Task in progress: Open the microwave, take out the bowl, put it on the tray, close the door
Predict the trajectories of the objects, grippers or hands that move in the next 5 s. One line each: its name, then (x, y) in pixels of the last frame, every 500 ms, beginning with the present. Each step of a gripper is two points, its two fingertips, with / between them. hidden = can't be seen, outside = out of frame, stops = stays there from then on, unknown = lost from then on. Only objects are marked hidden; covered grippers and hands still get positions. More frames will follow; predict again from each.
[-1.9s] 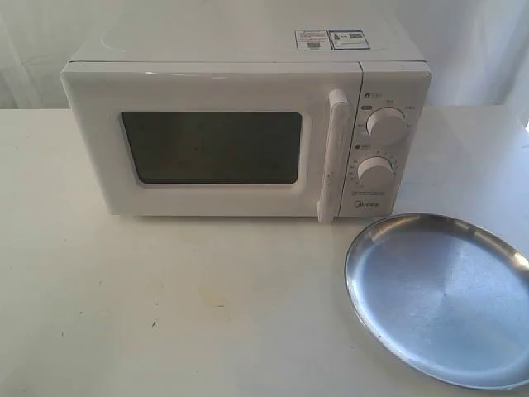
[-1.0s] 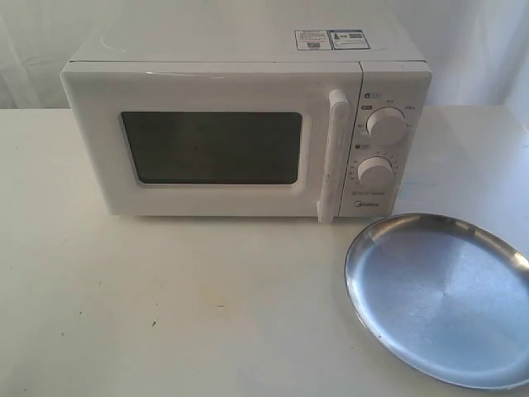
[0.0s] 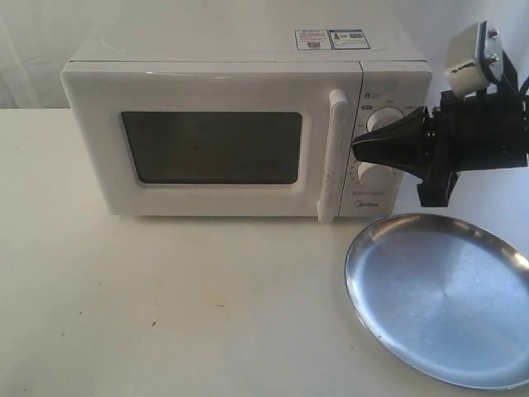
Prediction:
white microwave door: (217, 142) (217, 142) (217, 142) (217, 142) (216, 149) (215, 160) (216, 157) (206, 174) (184, 198) (152, 213) (52, 243)
robot's right gripper: (361, 145)/(361, 145) (372, 158)/(382, 147) (305, 198)/(322, 162) (303, 196)/(319, 162) (305, 202)/(319, 167) (299, 222)/(300, 210) (294, 198)/(300, 177) (311, 213)/(314, 192) (330, 301)/(334, 283) (289, 209)/(294, 200) (223, 238)/(229, 220)

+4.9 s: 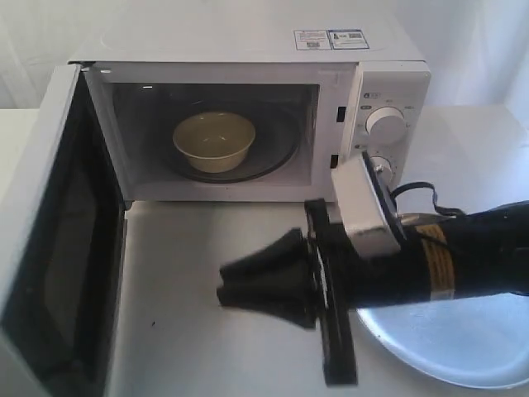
white microwave door: (54, 244) (45, 241) (45, 241) (45, 241) (45, 241) (45, 241) (45, 241) (45, 241) (45, 241) (45, 241) (78, 244)
cream bowl: (214, 141) (214, 141) (217, 133) (229, 154) (283, 260) (361, 242) (424, 230) (431, 241) (437, 251) (441, 257) (441, 257)
round metal tray: (453, 300) (453, 300) (453, 300) (453, 300) (457, 300) (477, 297) (493, 295) stops
robot's right gripper: (223, 311)/(225, 287) (186, 192)/(209, 148) (186, 162)/(204, 127) (196, 157)/(197, 155) (263, 330)/(263, 326) (391, 310)/(392, 306) (388, 256)/(390, 253) (390, 267)/(413, 240) (294, 214)/(311, 200) outside outside

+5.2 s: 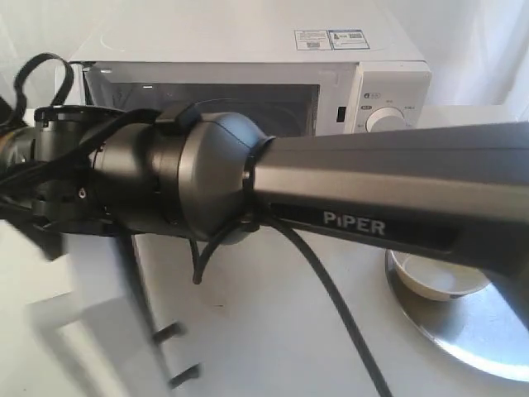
white microwave door: (101, 246) (217, 142) stops
robot's right gripper: outside (273, 22)/(273, 22) outside (421, 124)/(421, 124) (465, 287)/(466, 287) (477, 283)/(477, 283) outside outside outside outside outside

